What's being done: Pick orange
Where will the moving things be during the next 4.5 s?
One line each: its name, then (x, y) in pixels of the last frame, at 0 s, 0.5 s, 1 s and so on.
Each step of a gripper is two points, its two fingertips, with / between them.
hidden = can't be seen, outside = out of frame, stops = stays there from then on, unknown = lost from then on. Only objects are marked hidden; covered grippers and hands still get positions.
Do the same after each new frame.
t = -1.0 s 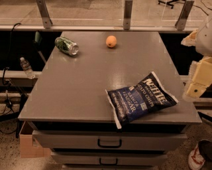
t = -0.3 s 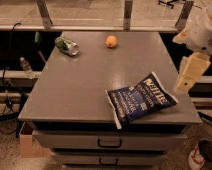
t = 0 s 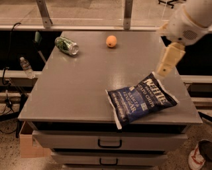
orange: (111, 41) (111, 41) (111, 41) (111, 41) (111, 41) (111, 41) (111, 41) (112, 41) (113, 41) (111, 37)
robot gripper: (158, 78)/(157, 32) (136, 60)/(140, 32) (128, 54)/(134, 32) (123, 53)/(129, 33) (111, 52)/(118, 37) (104, 52)/(111, 39) (103, 50)/(109, 39) (104, 46)/(108, 38) (106, 44)/(109, 38) (104, 39)/(107, 34)

